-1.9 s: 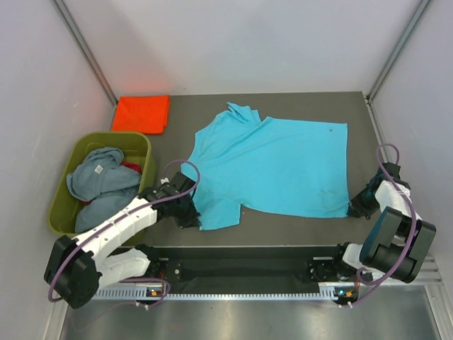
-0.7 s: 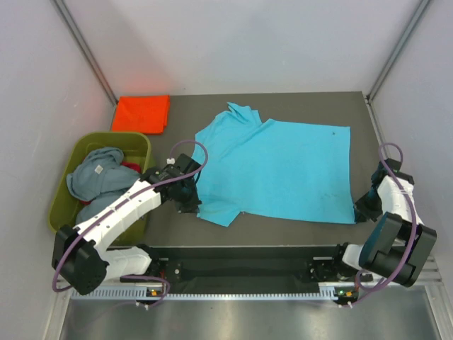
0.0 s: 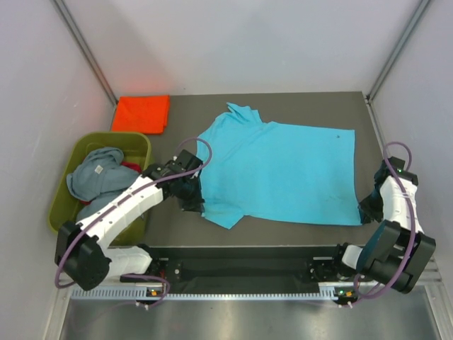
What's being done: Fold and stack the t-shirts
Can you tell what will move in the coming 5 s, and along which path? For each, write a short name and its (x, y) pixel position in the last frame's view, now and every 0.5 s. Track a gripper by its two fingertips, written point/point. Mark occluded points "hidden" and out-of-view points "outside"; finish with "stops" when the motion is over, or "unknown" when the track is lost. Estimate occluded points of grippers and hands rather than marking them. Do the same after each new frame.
robot's left gripper: (203, 211)/(203, 211) (202, 218)/(202, 218) (190, 225)/(210, 220) (209, 143)/(223, 139) (196, 134)/(210, 128) (201, 132)/(204, 131) (194, 130)/(194, 130) (194, 133)/(203, 130) (201, 137)/(206, 136) (200, 137)/(200, 137) (192, 138)/(192, 138)
robot's right gripper: (365, 224)/(365, 224) (367, 225)/(367, 225) (359, 205)/(370, 216) (350, 148)/(361, 158) (352, 120)/(358, 125) (347, 132)/(353, 136) (353, 129)/(358, 133) (354, 130)/(359, 133) (353, 131)/(358, 134) (356, 134)/(357, 134) (363, 136)/(363, 136)

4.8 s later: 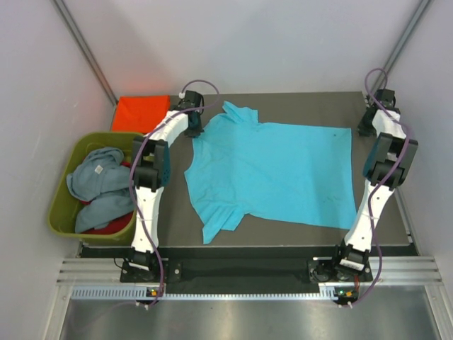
robot's left gripper: (195, 137)/(195, 137) (189, 142)/(189, 142) (180, 136)/(194, 134) (200, 113)/(212, 109) (205, 120)/(216, 116) (203, 119)/(213, 115) (201, 122)/(211, 117) (200, 117)/(210, 112) (198, 124)/(208, 119) (197, 129)/(207, 126) (187, 135)/(199, 132)
robot's right gripper: (361, 135)/(361, 135) (362, 136)/(362, 136) (332, 126)/(339, 129) (263, 101)/(269, 107) (253, 109)/(257, 114) (248, 114)/(250, 118) (249, 114)/(249, 114) (260, 108)/(260, 108) (261, 105)/(261, 105) (263, 104)/(265, 107) (312, 99)/(319, 105)

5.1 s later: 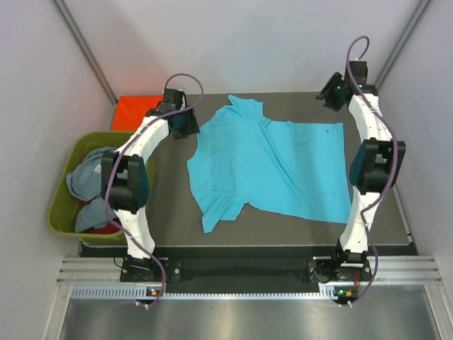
turquoise t-shirt: (264, 165) (264, 165) (264, 165) (264, 165) (263, 165) (256, 165) stops
robot's left gripper: (188, 137)/(200, 133) (191, 174)/(201, 171) (184, 188)/(198, 182) (184, 164)/(196, 160) (189, 165)/(189, 165) (177, 167)/(177, 167) (170, 168)/(180, 166) (173, 163)/(184, 160) (189, 201)/(199, 197) (196, 235)/(203, 229) (200, 241)/(207, 235)
robot's right gripper: (315, 99)/(322, 105) (266, 187)/(274, 189) (249, 213)/(258, 215) (249, 217)/(257, 219) (248, 217)/(254, 220) (231, 220)/(236, 222) (229, 215)/(234, 217) (240, 222)/(240, 222) (249, 227)/(255, 227) (303, 199)/(307, 200) (310, 203)/(313, 205)

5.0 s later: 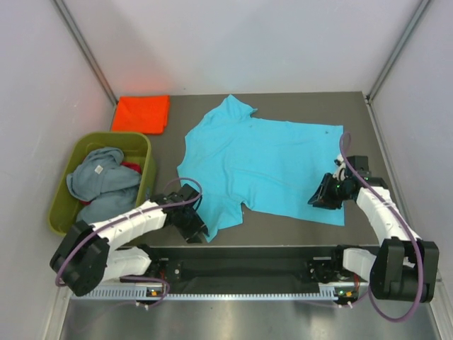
turquoise t-shirt: (256, 166) (256, 166) (258, 165) (259, 164) (259, 164) (260, 164) (262, 165) (262, 162) (262, 155) (262, 152) (262, 151)
robot's left gripper: (201, 241)/(208, 236) (206, 238)/(206, 238) (211, 203)/(211, 203) (214, 199)/(214, 199) (212, 193)/(212, 193) (202, 191)/(202, 191) (200, 195)/(200, 195) (206, 176)/(206, 176) (203, 142)/(203, 142) (207, 134)/(207, 134) (202, 134)/(202, 134)
robot's right gripper: (310, 202)/(314, 204) (314, 202)/(319, 205) (336, 217)/(341, 224) (344, 221)/(348, 227) (346, 223)/(346, 223) (350, 225)/(350, 225) (359, 221)/(359, 221) (351, 214)/(351, 214) (350, 181)/(350, 181) (349, 173)/(349, 173) (348, 172)/(348, 172)

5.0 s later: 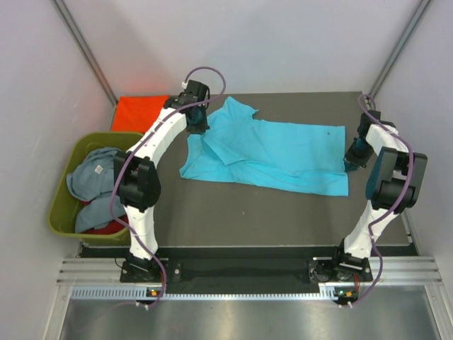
robot's left gripper: (201, 133)/(201, 133) (200, 133)/(200, 133) (199, 133)/(199, 133) (197, 134)/(197, 134) (194, 135)/(197, 134) (185, 149)/(194, 148) (177, 174)/(191, 172) (180, 177)/(193, 175) (178, 180)/(191, 178) (187, 177)/(187, 177) (187, 183)/(187, 183)
robot's right gripper: (348, 172)/(348, 172) (348, 169)/(348, 169) (346, 170)/(346, 170) (348, 166)/(348, 166) (347, 168)/(347, 169) (349, 168)/(359, 174) (337, 187)/(345, 195) (337, 189)/(345, 198) (339, 188)/(344, 195) (343, 192)/(343, 192) (353, 200)/(353, 200)

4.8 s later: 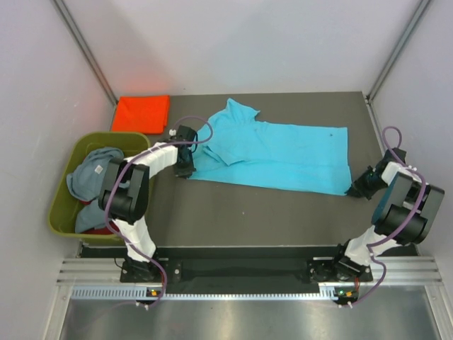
turquoise t-shirt: (265, 152) (269, 163) stops
robot's left gripper: (187, 178)/(187, 178) (188, 193)/(188, 193) (179, 192)/(188, 191) (187, 178)/(198, 177) (187, 193)/(191, 193) (187, 193)/(191, 193) (187, 193)/(191, 193) (186, 195)/(190, 194) (188, 194)/(193, 193) (187, 194)/(192, 194) (188, 186)/(193, 185)
robot's right gripper: (348, 194)/(348, 194) (357, 204)/(357, 204) (360, 190)/(368, 197) (282, 159)/(290, 161) (237, 176)/(241, 177) (230, 179)/(235, 180) (229, 187)/(233, 188) (245, 160)/(250, 161) (230, 159)/(235, 159) (233, 167)/(239, 167) (237, 165)/(243, 165)

